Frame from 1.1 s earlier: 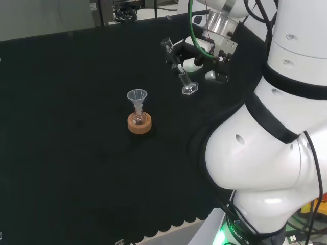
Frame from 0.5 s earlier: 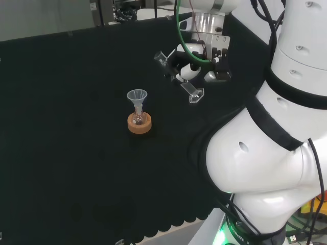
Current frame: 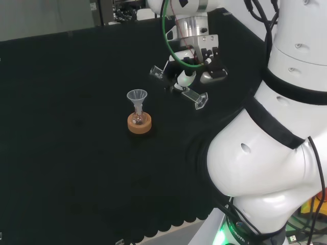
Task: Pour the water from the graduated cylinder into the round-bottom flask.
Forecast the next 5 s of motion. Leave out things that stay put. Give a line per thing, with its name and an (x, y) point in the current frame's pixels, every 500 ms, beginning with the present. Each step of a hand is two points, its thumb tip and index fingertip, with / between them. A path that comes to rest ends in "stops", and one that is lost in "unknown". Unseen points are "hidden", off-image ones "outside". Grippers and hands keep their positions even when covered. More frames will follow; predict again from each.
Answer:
clear glass graduated cylinder: (177, 86) (173, 90) (172, 91) (173, 92) (172, 91) (171, 90) (171, 90) (172, 89) stops
white and black robot hand: (174, 91)/(167, 82) (171, 94)/(162, 86) (170, 96)/(161, 88) (170, 96)/(161, 89) (170, 95)/(160, 89) (168, 94)/(159, 88) (167, 94)/(158, 88) (168, 93)/(159, 87) stops

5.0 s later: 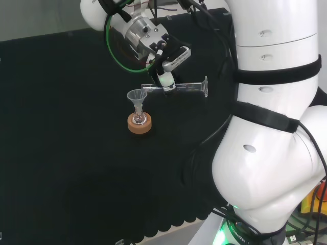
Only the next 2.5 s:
clear glass graduated cylinder: (174, 87) (172, 87) (170, 87) (168, 86) (168, 84) (167, 82)
white and black robot hand: (170, 92)/(160, 86) (168, 92)/(158, 86) (166, 92)/(157, 86) (164, 91)/(155, 85) (164, 89)/(155, 82) (164, 86)/(155, 78)

